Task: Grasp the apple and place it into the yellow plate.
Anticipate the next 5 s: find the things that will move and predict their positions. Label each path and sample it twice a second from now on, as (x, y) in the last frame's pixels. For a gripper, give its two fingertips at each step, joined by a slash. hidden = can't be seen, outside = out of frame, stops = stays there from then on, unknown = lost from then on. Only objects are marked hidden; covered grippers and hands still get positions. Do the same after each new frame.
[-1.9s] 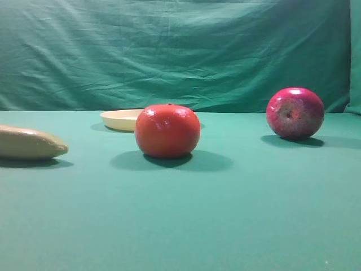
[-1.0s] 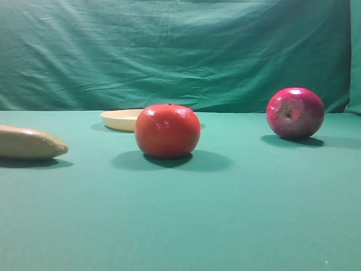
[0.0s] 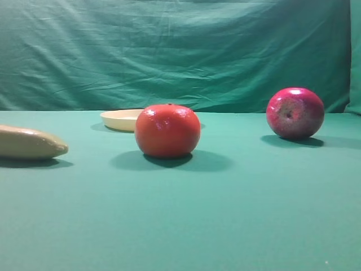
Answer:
dark red apple: (295, 113) (295, 113) (295, 113) (295, 113) (295, 113) (295, 113) (295, 113) (295, 113) (283, 90) (258, 40) (181, 39)
black robot gripper: outside outside outside outside outside (324, 11)/(360, 11) (300, 45)/(343, 46) (275, 90)/(324, 90) (256, 90)/(304, 85) (232, 42)/(276, 35) (156, 42)/(197, 34)

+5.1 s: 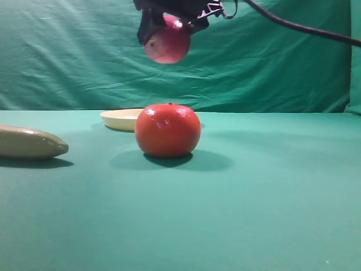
dark red apple: (167, 40) (156, 77) (151, 94) (150, 102) stops
black robot gripper: (142, 43)/(183, 34) (133, 79)/(172, 71) (129, 85)/(172, 78) (122, 47)/(169, 45) outside outside outside outside outside outside outside

